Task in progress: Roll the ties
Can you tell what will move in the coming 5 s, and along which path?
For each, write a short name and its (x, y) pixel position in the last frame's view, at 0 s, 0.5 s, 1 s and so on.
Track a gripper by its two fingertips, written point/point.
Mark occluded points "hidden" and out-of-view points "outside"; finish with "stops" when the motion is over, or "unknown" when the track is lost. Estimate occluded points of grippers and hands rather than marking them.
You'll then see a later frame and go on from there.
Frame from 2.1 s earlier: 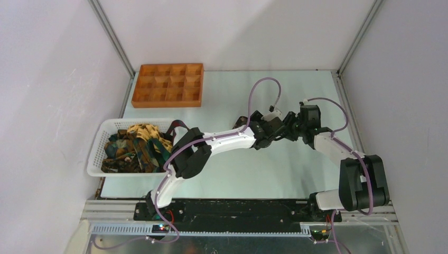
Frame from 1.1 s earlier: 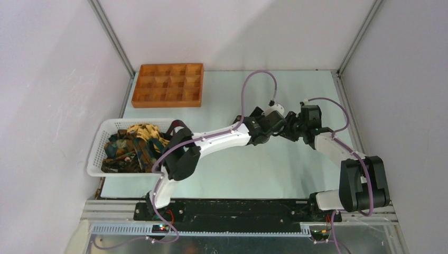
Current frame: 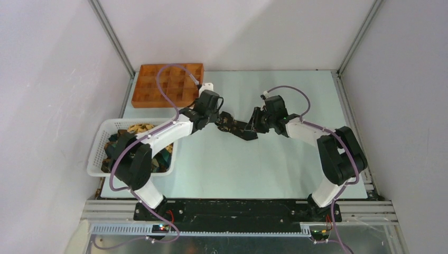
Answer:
dark patterned tie: (236, 126) (236, 126) (236, 126) (236, 126) (236, 126) (235, 126) (240, 129) (248, 134) stops
robot's left gripper: (208, 115)/(216, 114) (209, 124)/(217, 122) (216, 132)/(216, 132) (214, 131)/(214, 131) (213, 131)/(213, 131) (211, 131)/(211, 131) (211, 131)/(211, 131) (213, 133)/(213, 133) (213, 133)/(213, 133) (203, 129)/(203, 129) (200, 132)/(200, 132)
robot's right gripper: (245, 129)/(249, 129) (248, 130)/(252, 132) (248, 128)/(252, 129) (252, 131)/(263, 135) (252, 131)/(259, 132) (253, 133)/(254, 133) (258, 136)/(258, 136) (267, 144)/(268, 144) (258, 134)/(277, 134) (231, 127)/(244, 115) (232, 133)/(243, 119)

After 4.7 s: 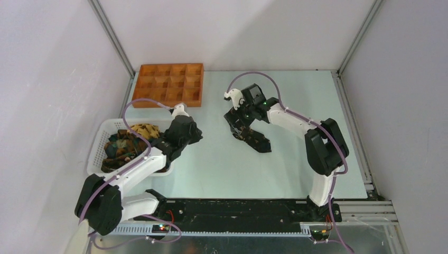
orange compartment tray: (169, 86) (169, 86) (169, 86) (169, 86) (169, 86) (169, 86) (169, 86) (169, 86) (169, 86) (170, 86) (194, 85)
robot's left gripper: (200, 131)/(200, 131) (200, 133)/(200, 133) (200, 133)/(200, 133) (200, 133)/(200, 133) (200, 134)/(200, 134) (198, 132)/(199, 132) (199, 85)/(205, 83) (194, 94)/(201, 93) (197, 95)/(204, 94) (204, 96)/(204, 96) (227, 99)/(227, 99)
robot's right gripper: (232, 131)/(243, 118) (234, 135)/(244, 121) (237, 140)/(247, 126) (237, 138)/(245, 128) (239, 135)/(243, 129) (235, 136)/(247, 125) (249, 98)/(268, 95) (255, 110)/(274, 108) (255, 113)/(274, 110) (256, 114)/(274, 110) (260, 116)/(278, 113)

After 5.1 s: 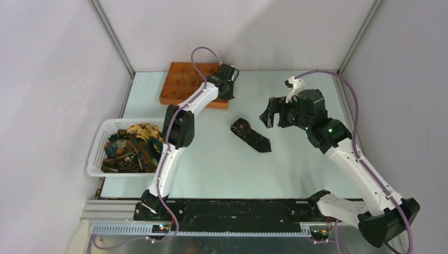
orange compartment tray: (197, 85) (231, 86) (258, 95) (279, 110) (296, 123) (290, 128) (290, 129) (290, 129) (290, 129) (297, 127) (305, 125)
robot's left gripper: (230, 99)/(230, 99) (261, 103)/(261, 103) (295, 115)/(295, 115) (323, 146)/(323, 146) (303, 159)/(303, 159) (302, 165)/(302, 165) (298, 159)/(304, 165) (257, 137)/(264, 141) (230, 127)/(238, 129) (226, 126)/(234, 128) (220, 125)/(228, 125)
robot's right gripper: (261, 116)/(279, 113) (276, 116)/(296, 115) (292, 118)/(313, 117) (292, 121)/(313, 119) (290, 124)/(309, 122) (289, 124)/(308, 123) (292, 116)/(313, 119) (288, 115)/(303, 121) (275, 126)/(287, 133) (277, 125)/(289, 134) (291, 123)/(304, 132)

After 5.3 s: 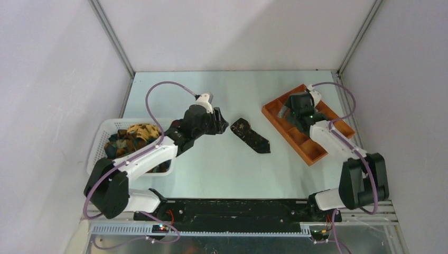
robot's left gripper: (218, 123)/(227, 123) (217, 120)/(226, 119) (220, 120)/(227, 120) (236, 132)/(245, 134) (232, 124)/(246, 131) (232, 123)/(247, 134) (238, 121)/(252, 131) (243, 124)/(254, 132) (242, 124)/(251, 131) (240, 122)/(252, 131) (242, 120)/(253, 129)
robot's right gripper: (282, 114)/(297, 122) (248, 121)/(261, 126) (245, 123)/(257, 129) (262, 119)/(270, 124) (265, 138)/(267, 139) (264, 148)/(264, 148) stops

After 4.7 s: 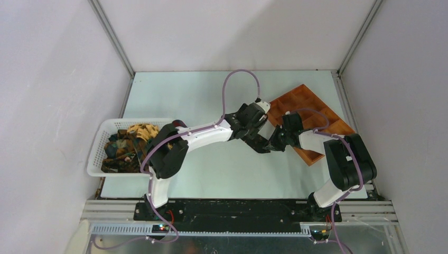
robot's left gripper: (241, 121)/(252, 130) (241, 123)/(251, 131) (238, 122)/(248, 131) (237, 123)/(248, 132) (237, 124)/(245, 132) (234, 123)/(240, 128) (233, 121)/(237, 126) (232, 119)/(236, 125) (230, 116)/(238, 126) (231, 117)/(240, 127) (233, 118)/(242, 129)

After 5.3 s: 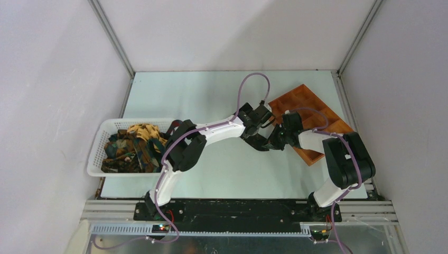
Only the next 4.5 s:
robot's left gripper: (234, 117)/(243, 127) (236, 111)/(248, 121) (229, 109)/(229, 109) (232, 116)/(232, 116) (234, 121)/(234, 121) (240, 127)/(240, 127) (244, 132)/(244, 132) (244, 130)/(244, 130) (231, 105)/(232, 105) (220, 106)/(227, 107)
robot's right gripper: (263, 145)/(263, 145) (263, 145)/(263, 145) (263, 145)/(263, 145) (263, 145)/(263, 145) (263, 145)/(263, 145) (263, 145)/(263, 145) (263, 145)/(263, 145) (266, 139)/(267, 140) (253, 129)/(254, 129) (240, 123)/(240, 123)

